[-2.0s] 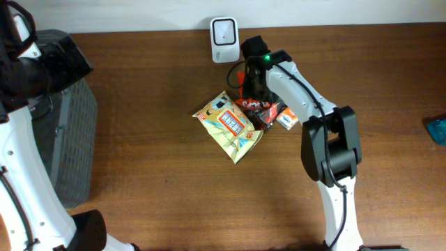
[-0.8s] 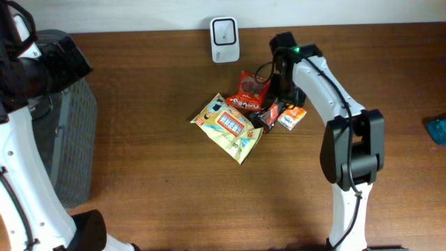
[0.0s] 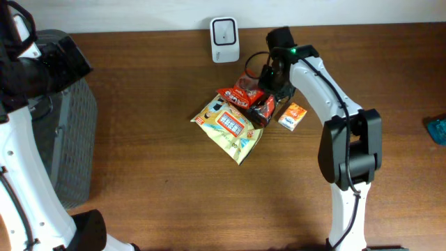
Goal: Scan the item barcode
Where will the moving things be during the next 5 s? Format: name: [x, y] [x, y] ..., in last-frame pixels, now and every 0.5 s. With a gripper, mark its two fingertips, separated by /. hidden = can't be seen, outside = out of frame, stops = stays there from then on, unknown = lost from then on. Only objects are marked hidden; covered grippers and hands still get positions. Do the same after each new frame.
red candy bag: [242, 91] [238, 86] stops
black and red packet: [263, 109] [256, 107] [254, 107] [255, 106] [253, 99] [237, 62] [222, 36] hidden [429, 112] stops
robot's right gripper: [268, 89]/[272, 91] [266, 101]/[273, 104] [250, 90]/[259, 93] [256, 94]/[265, 97] [261, 90]/[262, 91] [245, 30]/[245, 30] [227, 33]/[227, 33] [350, 35]/[351, 35] outside [342, 74]/[357, 89] [292, 117]/[305, 121]

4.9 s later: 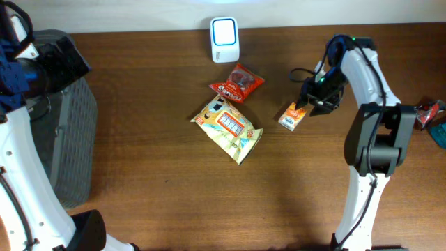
small orange and white pack: [293, 116] [275, 83] [256, 50] [238, 24] [225, 27] hidden [439, 119] stops
robot's right gripper: [297, 109]/[310, 114] [276, 104]/[276, 104] [236, 89]/[236, 89] [241, 20]/[241, 20] [253, 32]/[253, 32] [423, 87]/[424, 87] [416, 87]/[439, 111] [246, 79]/[268, 78] [214, 99]/[235, 83] [239, 72]/[240, 72] [258, 68]/[266, 69]

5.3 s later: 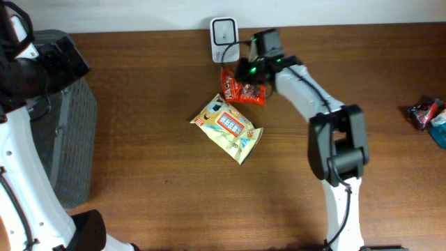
yellow snack bag: [229, 127] [228, 128] [228, 128] [228, 128] [228, 128] [228, 128] [228, 128] [228, 128] [228, 128] [228, 128] [255, 116]
red candy bag: [243, 87] [279, 114] [277, 114] [275, 114] [280, 110] [298, 98] [325, 121] [309, 118] [262, 112] [207, 107] [245, 106]
robot's right gripper: [238, 76]/[239, 76] [280, 99]/[280, 99] [242, 109]/[273, 108] [273, 110]/[274, 110] [249, 79]/[249, 79] [291, 89]/[298, 96] [308, 103]/[327, 112] [303, 117]/[304, 117] [250, 78]/[250, 78] [210, 107]/[211, 107] [252, 111]/[252, 111]

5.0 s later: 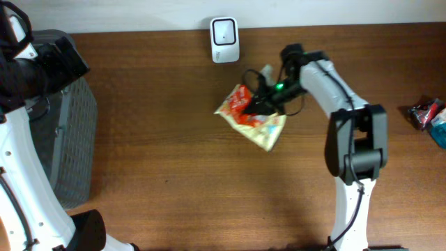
yellow snack bag: [252, 116] [295, 107] [307, 104] stops
red candy bag: [245, 107] [252, 98] [251, 100] [247, 106] [243, 112] [246, 110] [249, 107] [252, 104] [296, 89] [304, 94] [259, 127]
robot's right gripper: [246, 113]/[246, 113] [288, 97]/[288, 97] [181, 103]/[182, 103] [185, 118]/[185, 118] [232, 116]/[235, 118] [244, 100]/[273, 99] [242, 115]/[259, 115] [262, 106]/[263, 106] [321, 80]/[322, 80] [299, 95]/[299, 95] [242, 134]/[248, 129]

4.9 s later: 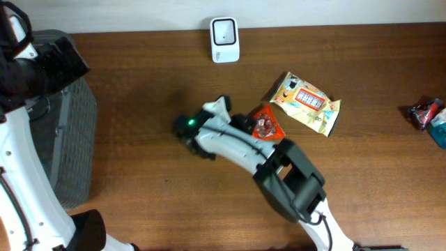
red candy bag: [259, 127] [259, 127] [259, 127] [259, 127] [259, 127] [259, 127] [259, 127] [259, 126] [240, 102] [168, 66] [173, 86]
robot's left gripper: [43, 88]/[81, 61] [43, 88]/[81, 61] [43, 88]/[81, 61] [115, 82]/[149, 68] [219, 116]/[252, 122] [237, 118]/[265, 126] [219, 130]/[251, 129] [242, 141]/[260, 140] [232, 121]/[232, 121] [156, 64]/[156, 64] [160, 98]/[160, 98]
robot's right gripper: [251, 126]/[256, 122] [235, 117]/[266, 105] [347, 91]/[382, 101] [367, 93]/[398, 111] stops

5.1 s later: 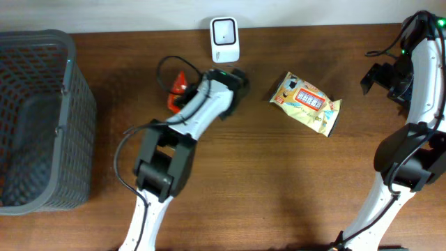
red candy bag: [179, 93] [227, 113] [155, 73] [139, 82] [219, 100] [221, 104] [219, 102] [214, 100] [252, 102] [242, 125] [236, 121]
robot's left gripper: [174, 104]/[174, 104] [222, 122]/[222, 122] [150, 79]/[150, 79] [134, 90]/[134, 90] [221, 118]/[230, 127] [238, 65]/[263, 86] [230, 94]/[255, 108] [227, 97]/[231, 99] [268, 83]/[269, 84] [252, 112]/[255, 112] [209, 85]/[231, 91]

